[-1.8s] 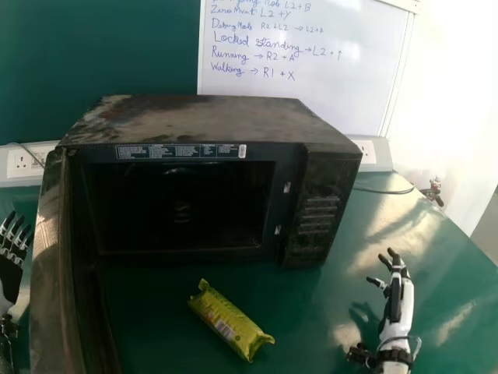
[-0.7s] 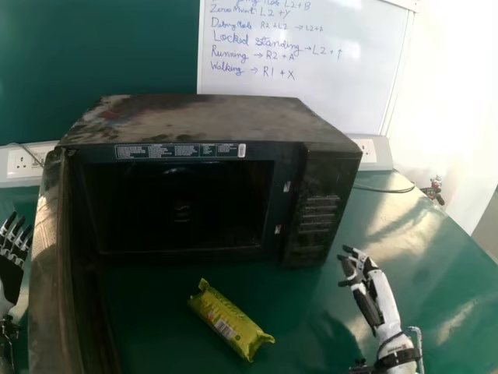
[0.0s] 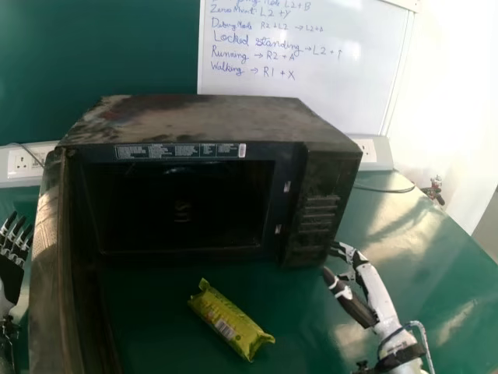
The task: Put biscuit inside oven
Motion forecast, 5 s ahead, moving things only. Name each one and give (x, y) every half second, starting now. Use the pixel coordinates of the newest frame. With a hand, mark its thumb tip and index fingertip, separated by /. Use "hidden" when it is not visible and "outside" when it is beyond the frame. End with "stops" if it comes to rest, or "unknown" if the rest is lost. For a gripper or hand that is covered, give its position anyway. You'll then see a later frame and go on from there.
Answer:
right robot hand: (324, 268)/(329, 243) (303, 273)/(318, 245) (274, 294)/(294, 256) (255, 308)/(274, 265) (242, 314)/(261, 266) (232, 319)/(250, 268) (226, 329)/(244, 274) (226, 338)/(242, 283) (227, 348)/(240, 292) (224, 349)/(237, 295) (220, 346)/(235, 293)

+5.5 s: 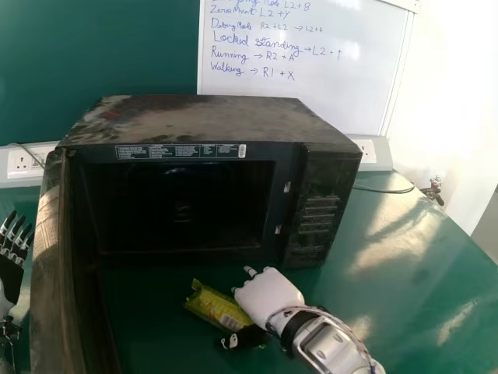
yellow-green biscuit packet: (226, 313) (226, 312) (227, 309) (229, 305) (232, 294) (232, 283) (227, 275) (216, 256) (207, 245) (199, 236) (191, 224)
right robot hand: (216, 343)/(232, 292) (217, 334)/(232, 291) (219, 325)/(233, 291) (221, 320)/(236, 291) (224, 312)/(241, 281) (227, 303)/(244, 270) (221, 295)/(239, 262) (209, 278)/(230, 245) (200, 266)/(221, 234) (192, 256)/(213, 225) (184, 245)/(206, 217)

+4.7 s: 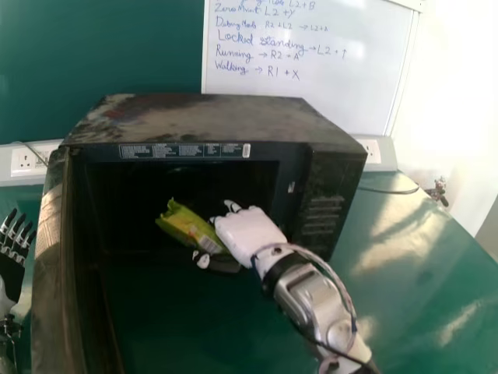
yellow-green biscuit packet: (195, 232) (188, 220) (184, 211) (187, 205) (190, 198) (190, 194) (190, 191) (187, 188) (184, 191) (178, 216) (178, 216)
right robot hand: (189, 252)/(210, 222) (182, 241)/(204, 213) (178, 230)/(200, 204) (182, 222)/(203, 197) (184, 215)/(205, 192) (184, 212)/(205, 188) (183, 208)/(204, 184) (181, 205)/(202, 180) (180, 201)/(200, 176) (179, 203)/(199, 174) (176, 201)/(196, 170)

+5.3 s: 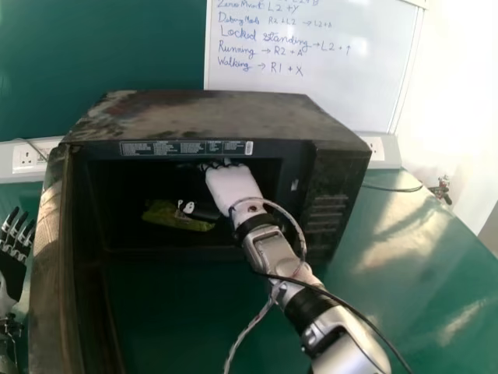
yellow-green biscuit packet: (178, 216) (178, 216) (178, 216) (178, 216) (176, 216) (172, 216) (149, 215) (141, 215) (146, 213) (169, 213) (176, 213)
black microwave door: (68, 280) (68, 280) (68, 280) (68, 280) (67, 281) (64, 281) (40, 284) (33, 284) (38, 282) (61, 277) (67, 276)
right robot hand: (174, 200)/(195, 168) (172, 218)/(193, 182) (173, 236)/(194, 196) (177, 249)/(199, 204) (184, 258)/(209, 211) (191, 267)/(216, 217) (205, 273)/(230, 223) (212, 282)/(235, 226) (237, 289)/(257, 237) (288, 270)/(304, 231) (337, 255)/(343, 232)

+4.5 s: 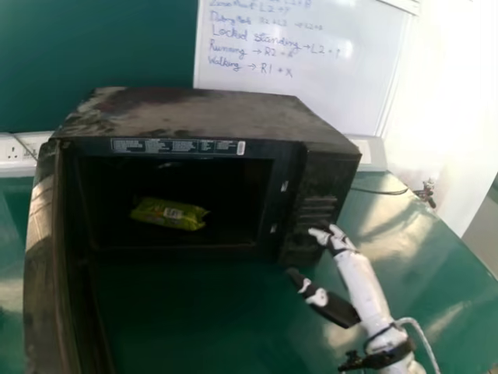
yellow-green biscuit packet: (169, 213) (176, 213) (181, 213) (181, 213) (181, 213) (181, 213) (183, 213) (183, 213) hidden hidden hidden
black microwave door: (61, 277) (67, 276) (70, 276) (70, 276) (71, 276) (77, 276) (134, 277) (178, 267) (187, 257) (196, 247) (200, 235)
left robot hand: outside outside outside outside (0, 257)/(21, 231) (0, 277)/(48, 249) (0, 286)/(81, 259) (4, 280)/(90, 260) (24, 277)/(108, 258) (44, 274)/(126, 257) (77, 271)/(154, 257)
right robot hand: (288, 270)/(304, 231) (337, 255)/(343, 232) (368, 246)/(367, 235) (373, 249)/(370, 238) (378, 251)/(373, 242) (377, 249)/(370, 242) (374, 248)/(368, 242) stops

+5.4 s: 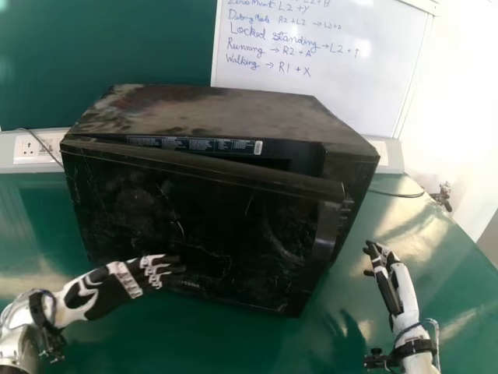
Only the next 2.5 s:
black microwave door: (202, 224) (202, 224) (200, 218) (198, 211) (198, 209) (198, 206)
left robot hand: (106, 269)/(179, 258) (138, 259)/(204, 252) (138, 241)/(200, 234) (138, 222)/(196, 217) (135, 215)/(191, 209) (135, 207)/(188, 203)
right robot hand: (372, 247)/(366, 241) (373, 247)/(367, 241) (373, 248)/(367, 241) (373, 248)/(367, 242) (377, 258)/(370, 247) (380, 268)/(372, 253)

